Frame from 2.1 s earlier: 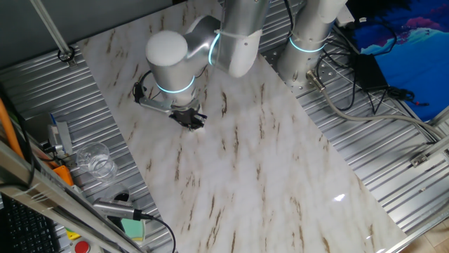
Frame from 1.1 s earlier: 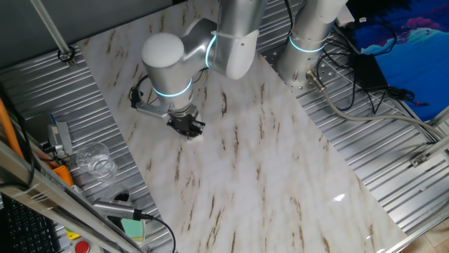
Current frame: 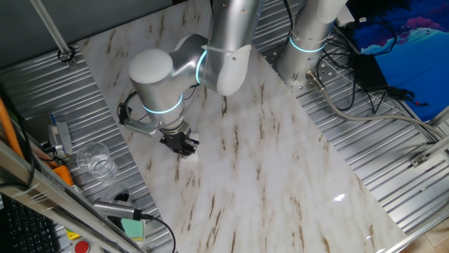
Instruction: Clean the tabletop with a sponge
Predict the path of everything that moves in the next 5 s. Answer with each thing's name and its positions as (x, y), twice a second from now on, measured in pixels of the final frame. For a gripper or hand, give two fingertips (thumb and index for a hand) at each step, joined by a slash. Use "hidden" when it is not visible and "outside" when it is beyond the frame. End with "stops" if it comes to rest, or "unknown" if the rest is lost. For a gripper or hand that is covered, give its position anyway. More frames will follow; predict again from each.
white sponge: (189, 148) (191, 156) (193, 161) (189, 151) (185, 136) (185, 129) (186, 128) (187, 128) stops
gripper: (185, 156)/(185, 156) (185, 162)/(185, 162) (186, 169)/(186, 168) (183, 158)/(183, 158) (179, 140)/(179, 140) (180, 134)/(180, 134) (181, 134)/(181, 134) stops

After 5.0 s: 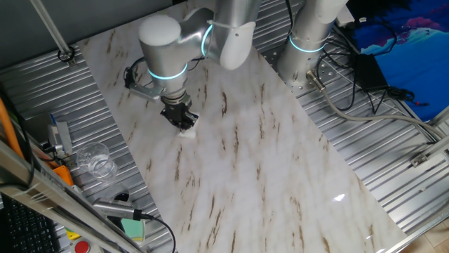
white sponge: (189, 125) (192, 119) (189, 103) (188, 95) (186, 93) (184, 96) (181, 105) (185, 116) (190, 124) stops
gripper: (183, 131)/(183, 131) (186, 120)/(186, 120) (183, 107)/(183, 107) (183, 97)/(182, 97) (182, 95)/(182, 95) (176, 101)/(175, 101) (175, 111)/(175, 111) (181, 125)/(181, 125) (186, 131)/(186, 131) stops

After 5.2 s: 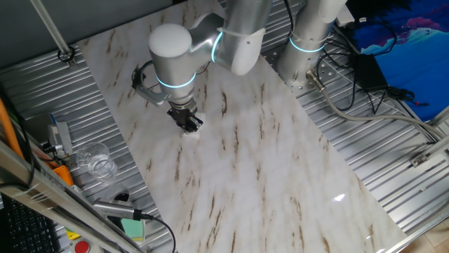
white sponge: (194, 125) (193, 125) (194, 126) (200, 128) (206, 130) stops
gripper: (188, 132)/(188, 131) (188, 130)/(188, 130) (188, 131)/(188, 131) (195, 135)/(195, 135) (202, 137)/(202, 137) (202, 137)/(202, 137) (202, 137)/(202, 137) (202, 137)/(202, 137) (203, 136)/(201, 135) (200, 133)/(187, 129) (185, 125)/(163, 121)

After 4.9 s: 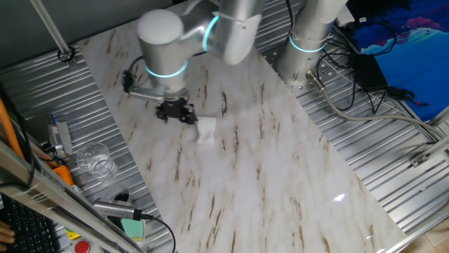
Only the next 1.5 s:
human hand: (1, 222)/(10, 227) (1, 219)/(9, 223) (1, 210)/(9, 213) outside
gripper: (189, 126)/(167, 122) (171, 122)/(154, 120) (164, 117)/(152, 116) (164, 114)/(153, 113)

